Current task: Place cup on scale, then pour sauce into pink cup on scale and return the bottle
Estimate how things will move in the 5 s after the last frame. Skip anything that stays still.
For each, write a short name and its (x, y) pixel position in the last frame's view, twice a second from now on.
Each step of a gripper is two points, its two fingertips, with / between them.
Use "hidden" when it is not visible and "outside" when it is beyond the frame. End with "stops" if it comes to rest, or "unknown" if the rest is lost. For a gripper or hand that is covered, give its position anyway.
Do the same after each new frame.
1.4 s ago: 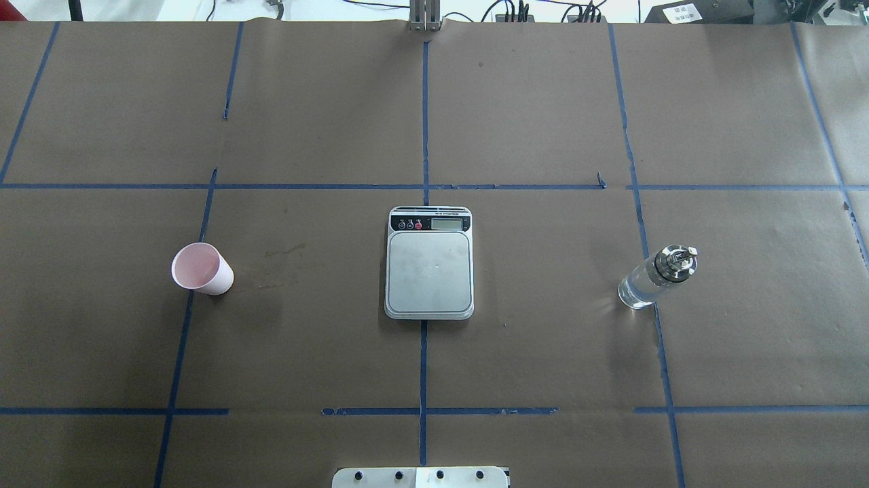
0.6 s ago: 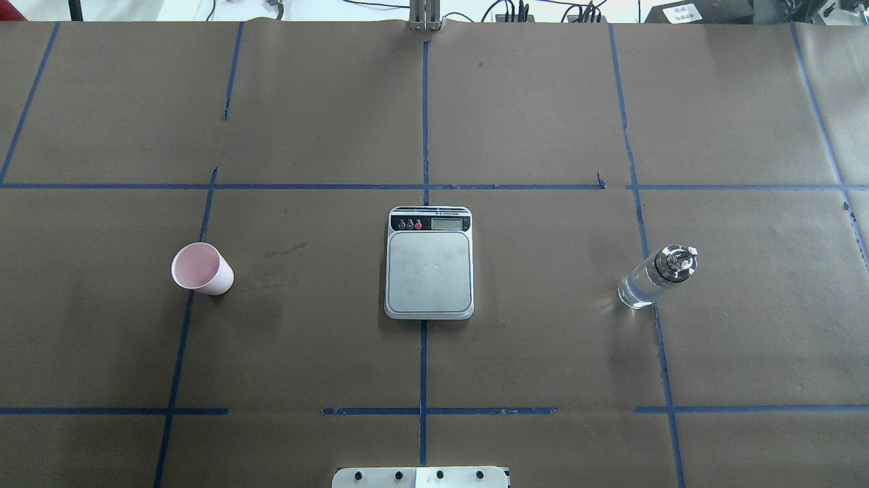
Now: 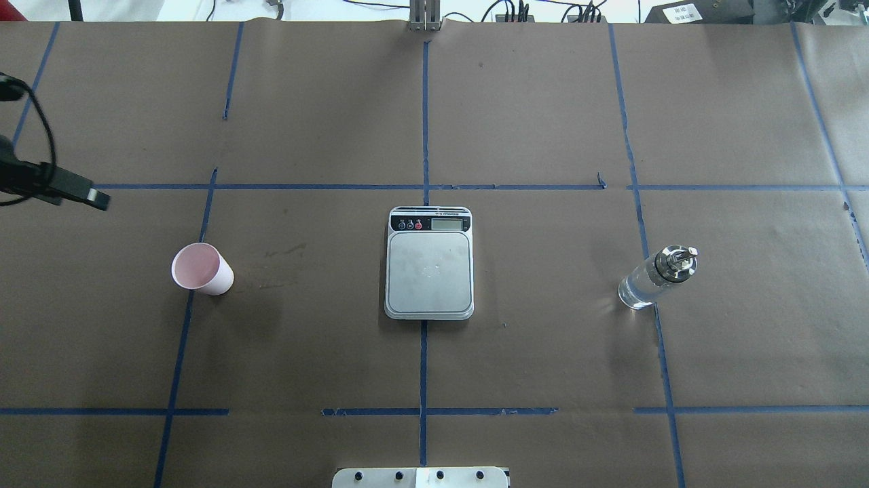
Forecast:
pink cup: (202, 268) (202, 268) (202, 268) (202, 268) (208, 268) (243, 250) (299, 224) (421, 250) (437, 254) stops
robot's left gripper: (41, 192)/(84, 198) (144, 249)/(190, 253) (145, 260)/(192, 261) (154, 271)/(198, 271) (184, 280)/(198, 280) (235, 247)/(237, 247) (362, 232)/(364, 232) (411, 259)/(413, 258) (413, 262)/(415, 261) (411, 257)/(413, 257) (407, 264)/(414, 262)

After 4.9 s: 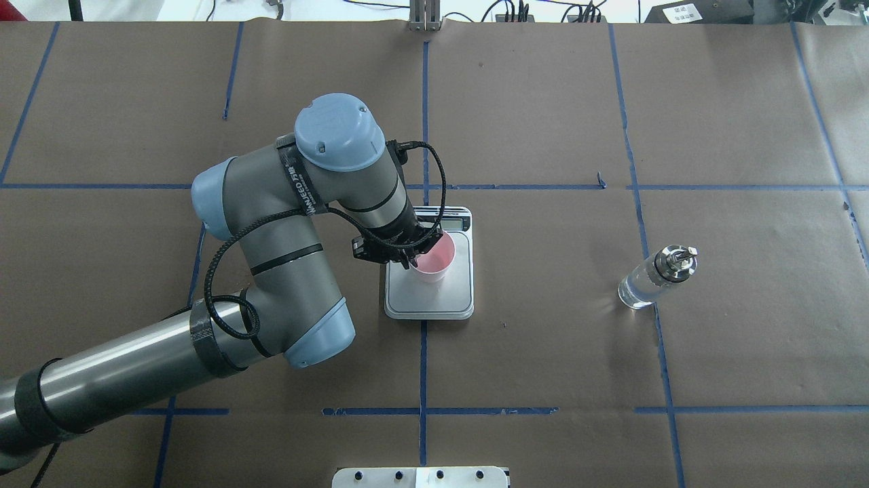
robot's left gripper: (407, 263)/(412, 261) (401, 257)/(430, 250) (365, 195)/(404, 184) (347, 186)/(387, 173) (326, 179)/(366, 166) (318, 178)/(359, 166) (276, 167)/(318, 163) (257, 158)/(300, 158) (232, 152)/(275, 155) stops
robot's right gripper: outside (856, 192)/outside (777, 189)/(813, 191) (735, 224)/(776, 223) (700, 272)/(748, 268) (646, 332)/(699, 325) (636, 337)/(690, 332) (644, 311)/(701, 306) (657, 306)/(712, 300) (650, 307)/(704, 302) (650, 308)/(704, 302)

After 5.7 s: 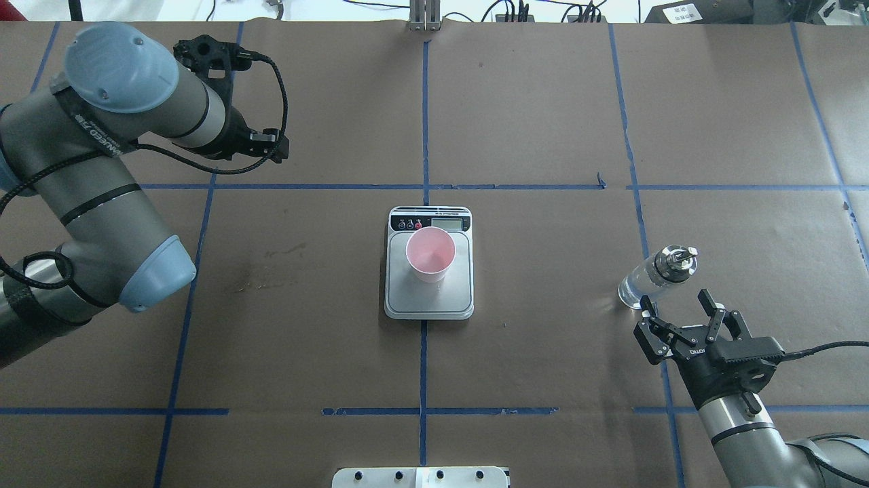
clear glass bottle with metal spout: (657, 277) (657, 276) (657, 276) (657, 276) (657, 275) (654, 272) (641, 262) (595, 234) (554, 206) (535, 204) (534, 205)
robot's left gripper: (231, 154)/(277, 157) (232, 153)/(278, 156) (231, 153)/(277, 156) (230, 152)/(277, 155) (231, 151)/(278, 153) (233, 149)/(280, 152) (235, 150)/(283, 152) (234, 148)/(281, 149) (231, 143)/(278, 144) (220, 133)/(269, 135) (178, 118)/(228, 123)
robot's right gripper: (644, 297)/(698, 292) (644, 290)/(698, 285) (621, 289)/(673, 285) (620, 281)/(672, 276) (619, 268)/(670, 262) (620, 261)/(663, 256) (604, 247)/(640, 242) (565, 223)/(603, 217) (529, 199)/(568, 192) (514, 199)/(552, 188) (515, 204)/(547, 184)

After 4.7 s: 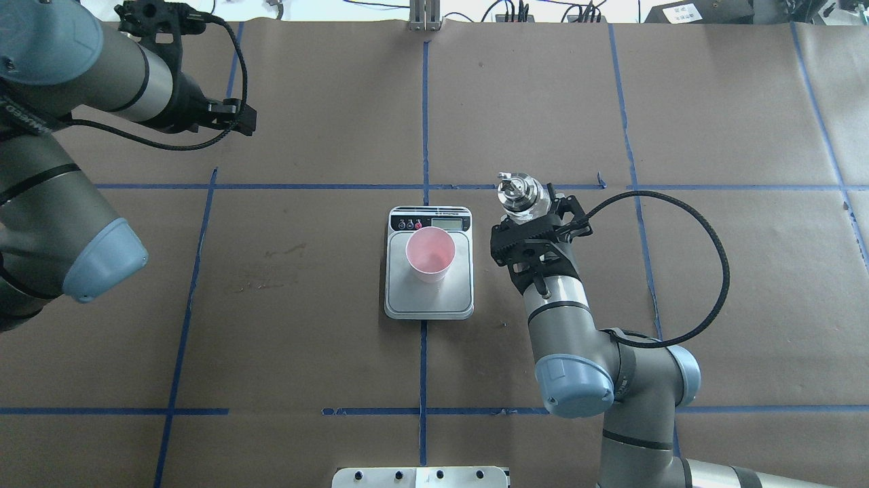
clear glass bottle with metal spout: (530, 202) (537, 208) (540, 215) (539, 220) (534, 220) (534, 215) (536, 207) (538, 201) (541, 204) (533, 220) (537, 235)
robot's left gripper: (203, 127)/(252, 130) (170, 116)/(220, 122) stops
robot's right gripper: (511, 201)/(548, 186) (521, 207)/(550, 184) (529, 213)/(552, 187) (529, 218)/(547, 191) (528, 218)/(541, 190) (530, 213)/(536, 184) (534, 205)/(534, 175) (538, 199)/(535, 169) (538, 200)/(540, 170) (529, 218)/(549, 193) (501, 231)/(539, 217)

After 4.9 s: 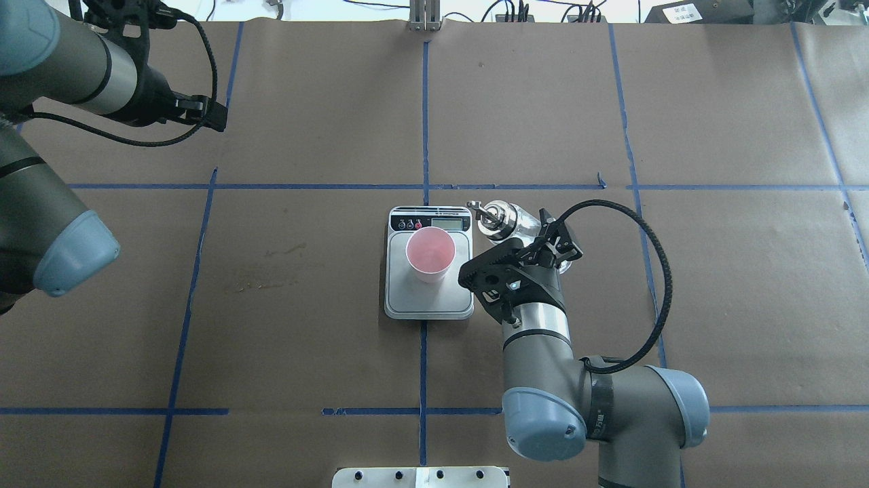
clear glass bottle with metal spout: (524, 236) (571, 234) (617, 233) (659, 233) (668, 239) (670, 242) (666, 247) (663, 249) (659, 250) stops
robot's right gripper: (508, 231)/(542, 212) (509, 226)/(550, 223) (589, 216)/(626, 222) (631, 216)/(666, 222) (642, 221)/(676, 226) (644, 223)/(678, 228) (639, 228)/(673, 232) (634, 235)/(669, 239) (622, 251)/(673, 254) (628, 273)/(680, 272) (666, 300)/(716, 297)

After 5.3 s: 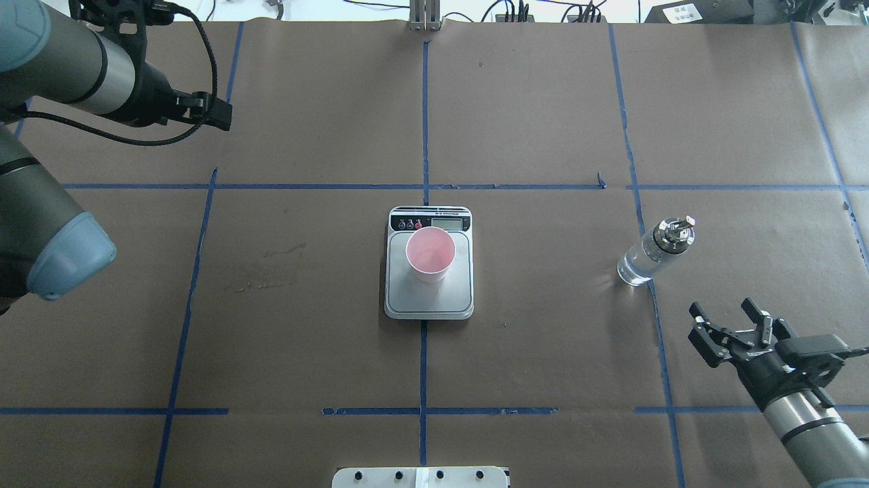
robot's left gripper: (169, 118)/(226, 123) (164, 119)/(221, 127) (73, 91)/(128, 109) outside outside outside outside outside outside stops
robot's right gripper: (721, 307)/(769, 304) (773, 307)/(818, 299) (792, 250)/(837, 244) (863, 163)/outside outside outside outside outside stops

